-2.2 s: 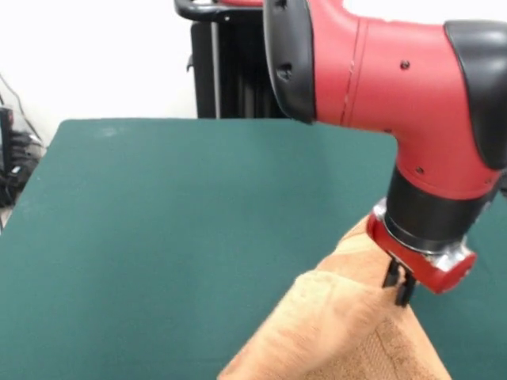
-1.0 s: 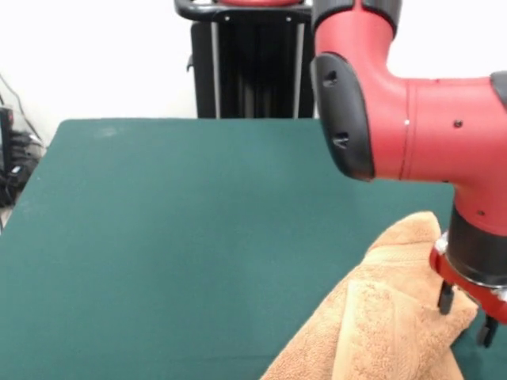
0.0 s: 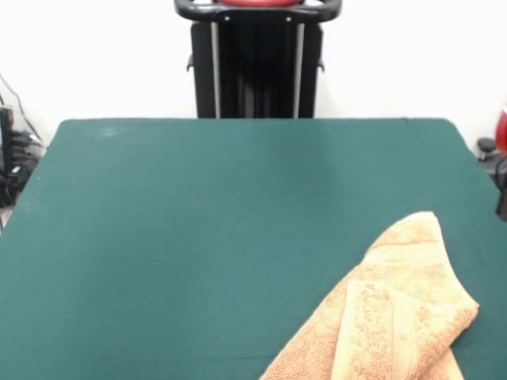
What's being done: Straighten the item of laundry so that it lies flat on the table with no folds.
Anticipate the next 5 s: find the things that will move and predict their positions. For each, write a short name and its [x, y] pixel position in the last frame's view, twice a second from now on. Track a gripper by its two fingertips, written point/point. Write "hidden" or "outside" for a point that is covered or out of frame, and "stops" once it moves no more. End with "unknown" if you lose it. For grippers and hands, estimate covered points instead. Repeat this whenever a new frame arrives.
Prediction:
gripper: outside [470, 246]/[431, 218] [387, 272]/[356, 243] [333, 296]/[307, 267] [312, 316]/[290, 289] [326, 315]/[306, 289] [346, 299]/[327, 274] [363, 310]/[343, 286] [365, 316]/[345, 292] [362, 325]/[343, 300] [369, 337]/[349, 313]

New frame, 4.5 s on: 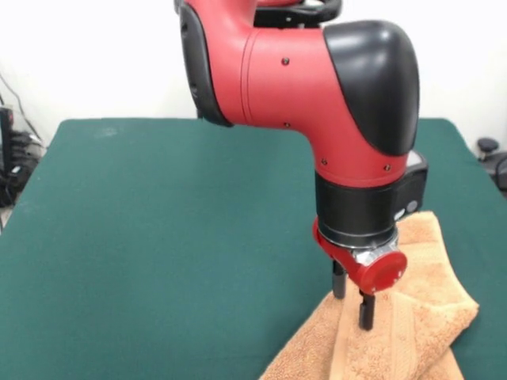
orange towel: [382, 326] [382, 327] [384, 327] [378, 326] [335, 315] [259, 296] [222, 281] stops
gripper: [362, 325]/[343, 300] [369, 337]/[349, 313] [363, 328]/[359, 324] [360, 315]/[359, 315] [328, 281]/[327, 281] [248, 250]/[247, 250] [218, 235]/[218, 235] [228, 242]/[215, 223] [229, 228]/[214, 210] [220, 231]/[205, 213] [214, 259]/[200, 239]

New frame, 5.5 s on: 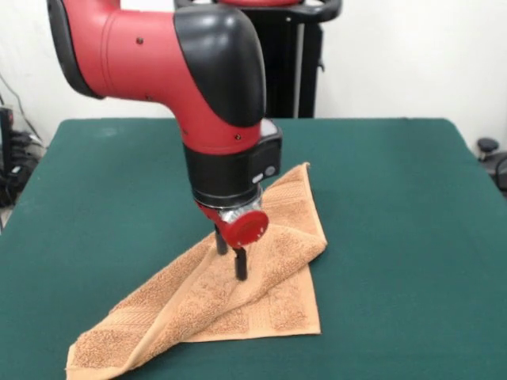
gripper: [243, 277]/[229, 258] [238, 268]/[237, 266] [233, 262]/[233, 262] [198, 257]/[198, 257] [203, 269]/[195, 250] [244, 251]/[230, 232] [293, 233]/[273, 216] [264, 246]/[245, 228] [237, 250]/[221, 232] [232, 253]/[218, 236] [229, 252]/[221, 241]

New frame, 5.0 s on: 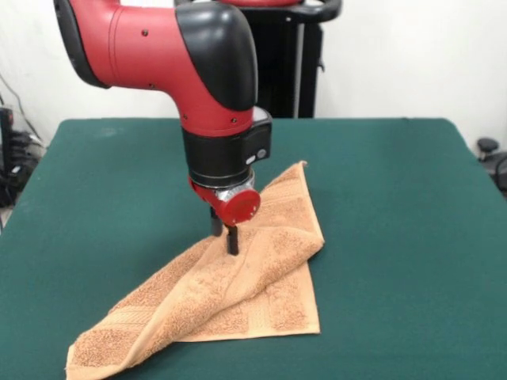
orange towel: [220, 279] [220, 279] [219, 278] [219, 276] [219, 273] [214, 268] [189, 248] [144, 203] [125, 197] [127, 205] [127, 206]
gripper: [231, 253]/[219, 239] [224, 246]/[224, 246] [224, 247]/[224, 246] [222, 229]/[222, 229] [218, 215]/[218, 215] [206, 206]/[205, 206] [153, 144]/[153, 144] [94, 75]/[94, 75] [75, 71]/[68, 59] [87, 78]/[77, 66] [107, 95]/[93, 84]

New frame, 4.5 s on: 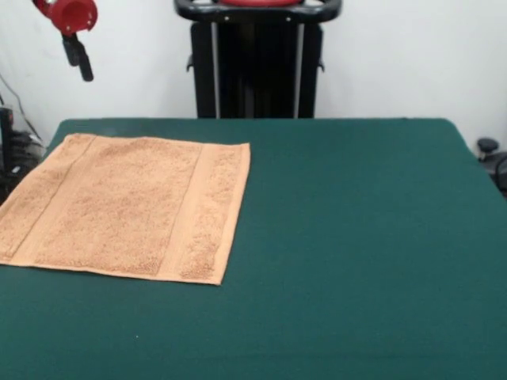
orange towel: [127, 206] [127, 206] [127, 206] [127, 206] [127, 206] [127, 206] [127, 206] [127, 207] [127, 207] [131, 210] [147, 220]
gripper: [87, 78]/[77, 66] [107, 95]/[93, 83] [137, 165]/[118, 153] [156, 228]/[135, 215] [181, 253]/[160, 239] [175, 239]/[156, 225] [171, 244]/[156, 229] [166, 245]/[155, 230] [165, 247]/[156, 231] [170, 249]/[162, 233] [190, 258]/[183, 242]

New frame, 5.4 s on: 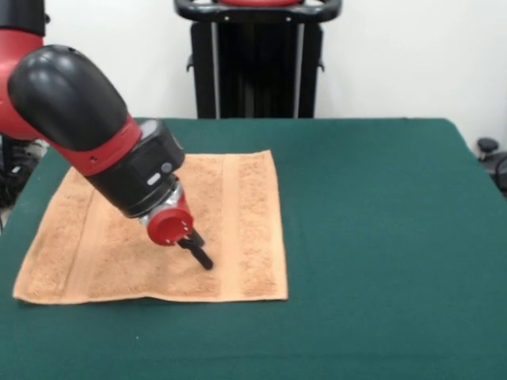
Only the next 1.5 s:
orange towel: [163, 229] [195, 245] [219, 253] [219, 253]
gripper: [208, 265]/[203, 249] [253, 278]/[247, 262] [309, 257]/[292, 241] [281, 226]/[260, 211]

